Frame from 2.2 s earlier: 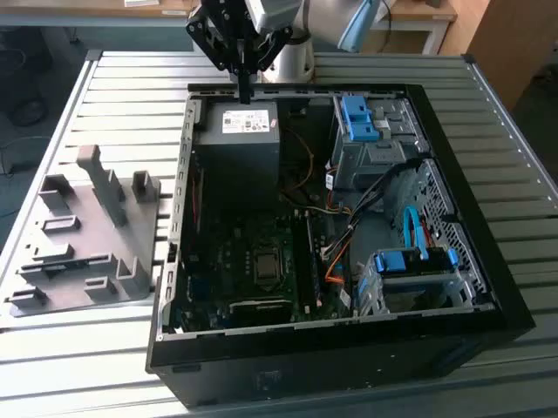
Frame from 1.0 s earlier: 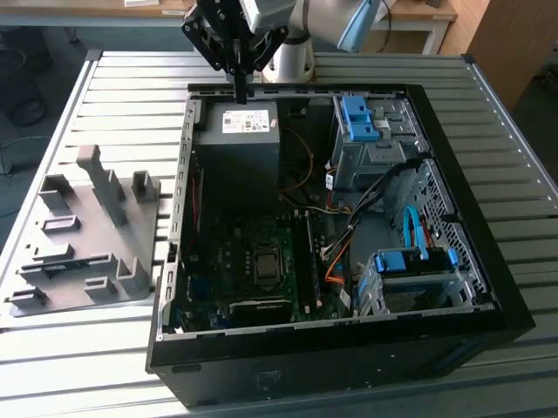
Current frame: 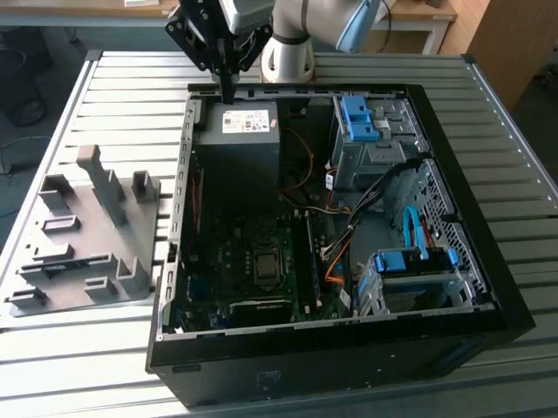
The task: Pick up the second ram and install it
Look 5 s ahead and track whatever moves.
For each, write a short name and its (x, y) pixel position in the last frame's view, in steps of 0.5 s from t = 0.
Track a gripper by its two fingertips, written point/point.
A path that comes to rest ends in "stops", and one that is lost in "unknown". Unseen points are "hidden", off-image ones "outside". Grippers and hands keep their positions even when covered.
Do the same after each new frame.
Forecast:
black robot gripper: (225, 103)/(230, 103) (216, 103)/(221, 103) (207, 103)/(212, 103) (197, 103)/(202, 103) (187, 104)/(192, 104) (174, 104)/(179, 104) (162, 104)/(167, 104) (150, 104)/(155, 104) (139, 104)/(145, 104) (128, 105)/(134, 105) (117, 105)/(122, 105)

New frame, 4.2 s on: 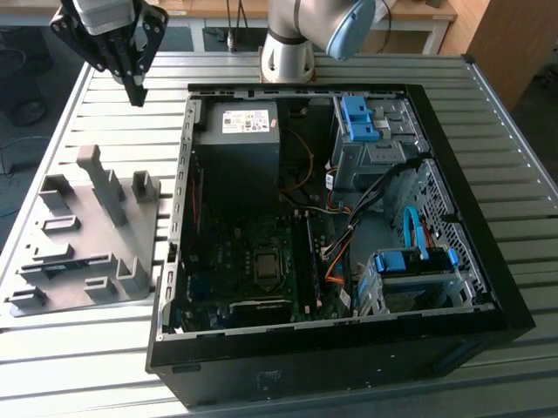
black robot gripper: (135, 104)/(140, 104) (124, 105)/(129, 105) (112, 105)/(118, 105) (101, 105)/(106, 105) (90, 105)/(96, 105) (81, 106)/(87, 106) (74, 106)/(79, 106) (66, 106)/(72, 106) (58, 106)/(64, 106) (49, 107)/(55, 107) (40, 107)/(46, 107)

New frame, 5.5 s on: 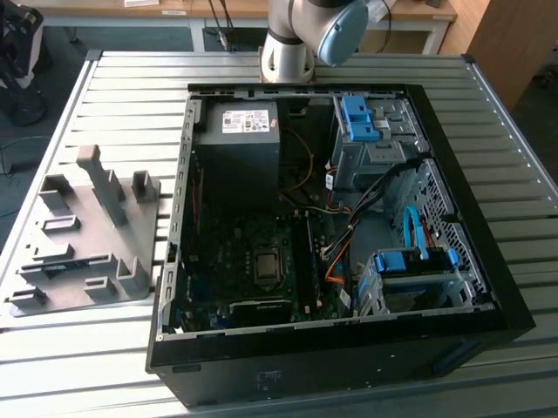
black robot gripper: (31, 107)/(37, 107) (26, 111)/(31, 111) (19, 122)/(25, 122) (12, 139)/(17, 139) (15, 148)/(20, 148) (18, 156)/(23, 156) (22, 164)/(27, 164) (26, 170)/(31, 170) (29, 177)/(35, 177) (33, 184)/(38, 184) (37, 191)/(42, 191)

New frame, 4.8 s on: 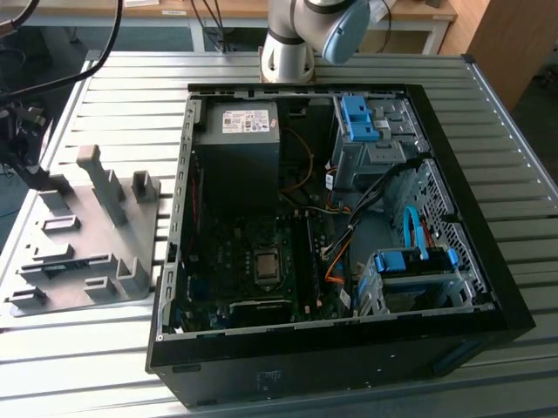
black robot gripper: (36, 188)/(41, 188) (39, 194)/(44, 194) (42, 200)/(47, 200) (45, 206)/(51, 206) (48, 212)/(54, 212) (51, 217)/(56, 217) (54, 222)/(59, 222) (57, 227)/(62, 227) (60, 232)/(65, 232) (63, 237)/(68, 237) (65, 241)/(70, 241)

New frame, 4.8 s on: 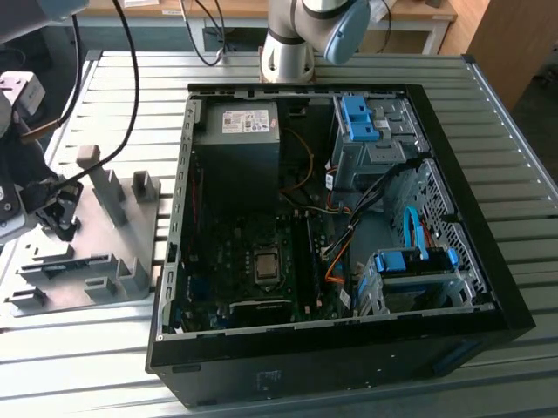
black robot gripper: (65, 239)/(70, 239) (65, 243)/(70, 243) (65, 247)/(70, 247) (65, 251)/(70, 251) (65, 255)/(70, 255) stops

